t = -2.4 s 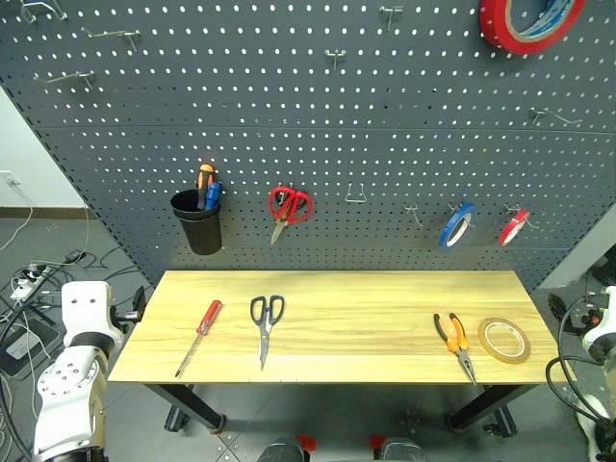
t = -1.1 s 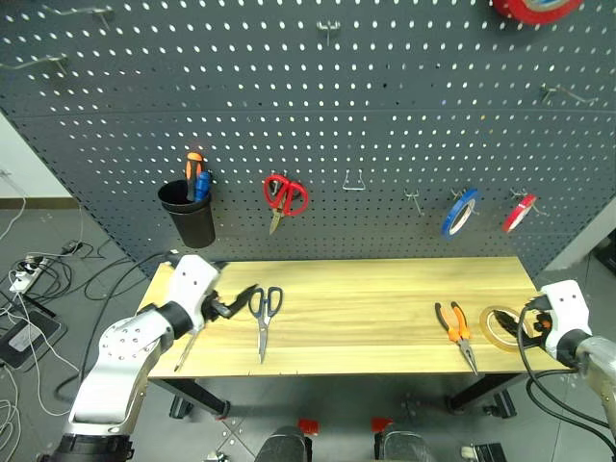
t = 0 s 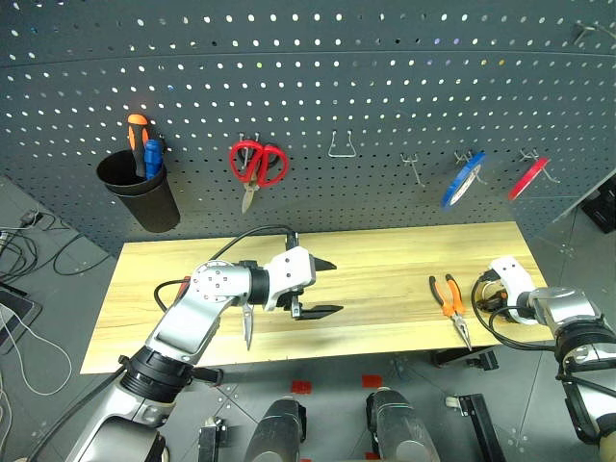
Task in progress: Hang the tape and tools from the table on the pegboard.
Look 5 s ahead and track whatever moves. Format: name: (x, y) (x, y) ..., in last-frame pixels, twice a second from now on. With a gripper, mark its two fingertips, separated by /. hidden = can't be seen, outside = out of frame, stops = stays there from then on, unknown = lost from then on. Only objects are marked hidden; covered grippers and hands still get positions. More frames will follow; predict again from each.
yellow tape roll: (504, 295) (505, 291) (462, 241) (415, 188) (407, 179) (399, 177) (399, 178) (400, 178) (402, 177) (406, 177) (408, 177)
orange-handled pliers: (452, 308) (452, 307) (452, 307) (451, 307) (449, 306) (447, 306) (446, 306) (427, 286) (350, 192) (330, 96) (332, 95)
left gripper: (344, 307)/(338, 268) (346, 288)/(336, 249) (336, 265)/(318, 231) (326, 245)/(301, 216) (321, 267)/(303, 233) (324, 280)/(311, 242) (326, 285)/(314, 248) (315, 280)/(299, 245) (280, 249)/(249, 224) (291, 219)/(258, 194) (285, 237)/(251, 218)
right gripper: (477, 304)/(506, 292) (487, 306)/(500, 300) (447, 258)/(456, 254) (398, 207)/(408, 203) (417, 274)/(445, 268) (426, 300)/(456, 295) (434, 301)/(453, 297) (419, 284)/(432, 281) (340, 205)/(356, 201) (318, 114)/(335, 111) (312, 155)/(331, 143)

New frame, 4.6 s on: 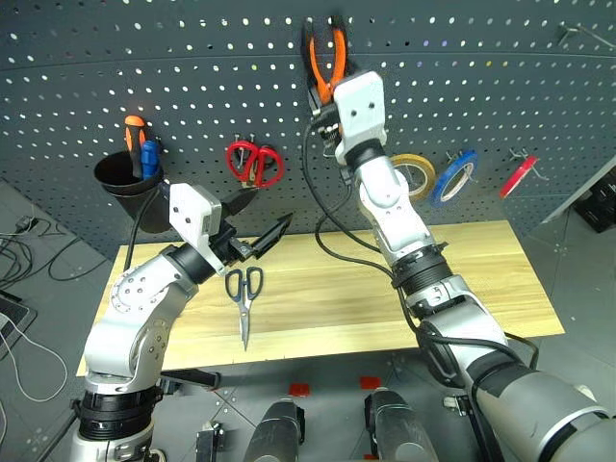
orange-handled pliers: (326, 77) (333, 100) (340, 122) (347, 136) stops
blue-handled scissors: (244, 301) (247, 300) (249, 299) (251, 298) (252, 298) (256, 297) (254, 300) (256, 245) (253, 187) (266, 183) (262, 175)
left gripper: (294, 213)/(260, 188) (283, 243)/(249, 226) (273, 273)/(238, 264) (266, 298)/(232, 293) (271, 303)/(240, 299) (260, 305)/(248, 304) (258, 312)/(249, 310) (254, 269)/(245, 266) (249, 218)/(241, 214) (264, 218)/(248, 213) (256, 250)/(218, 244)
right gripper: (314, 96)/(331, 92) (312, 170)/(331, 155) (310, 244)/(332, 218) (303, 303)/(325, 269) (299, 323)/(317, 284) (306, 322)/(320, 278) (308, 317)/(323, 274) (335, 281)/(356, 233) (341, 264)/(364, 215) (332, 253)/(356, 203) (317, 267)/(341, 222)

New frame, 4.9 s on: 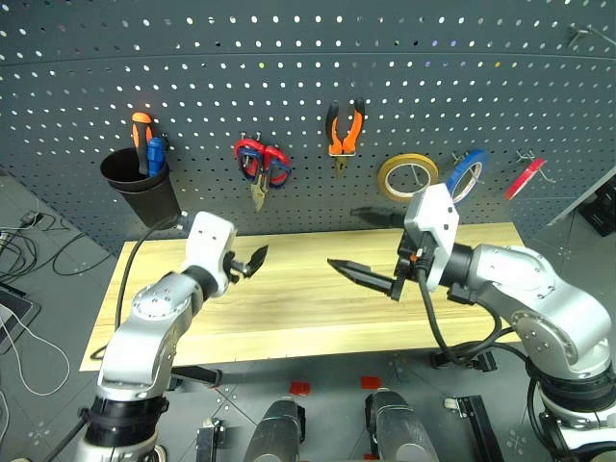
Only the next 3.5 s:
yellow tape roll: (408, 177) (416, 167) (414, 153) (405, 149) (399, 158) (405, 175) (403, 182) (399, 189)
orange-handled pliers: (344, 136) (348, 122) (345, 104) (334, 100) (329, 112) (344, 133) (341, 143) (339, 152)
blue-handled scissors: (262, 176) (261, 169) (250, 155) (239, 153) (239, 162) (260, 175) (261, 182) (260, 188)
red-handled screwdriver: hidden (175, 306) (165, 301) (157, 308) (161, 309) (185, 234) (139, 158) (115, 135)
left gripper: (269, 244)/(229, 238) (208, 273)/(176, 269) (183, 287)/(154, 283) (181, 279)/(159, 276) (180, 281)/(165, 277) (201, 207)/(183, 201) (150, 129)/(128, 125) (120, 78)/(89, 72)
right gripper: (327, 260)/(349, 213) (278, 297)/(306, 258) (257, 298)/(287, 260) (255, 300)/(284, 251) (260, 281)/(283, 230) (285, 245)/(307, 193) (267, 224)/(292, 169) (253, 207)/(280, 150)

